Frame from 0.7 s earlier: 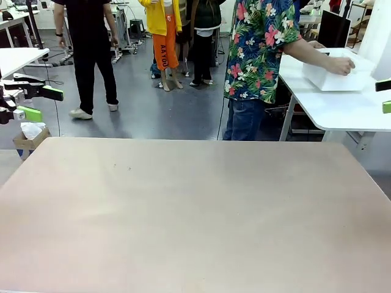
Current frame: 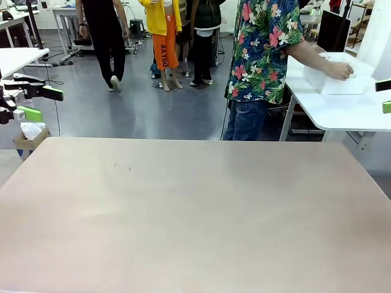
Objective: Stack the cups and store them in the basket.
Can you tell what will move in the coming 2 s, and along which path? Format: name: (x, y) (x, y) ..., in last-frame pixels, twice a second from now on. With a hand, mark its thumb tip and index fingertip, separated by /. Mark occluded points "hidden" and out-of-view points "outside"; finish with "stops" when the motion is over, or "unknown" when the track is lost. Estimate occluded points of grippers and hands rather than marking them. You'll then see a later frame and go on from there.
human hand on the left: (320, 53)/(326, 53) (298, 51)/(301, 52) outside outside outside
human hand on the right: (353, 71)/(349, 75) (327, 70)/(324, 75) (254, 114)/(251, 118) (253, 111)/(250, 115) (258, 112)/(254, 117)

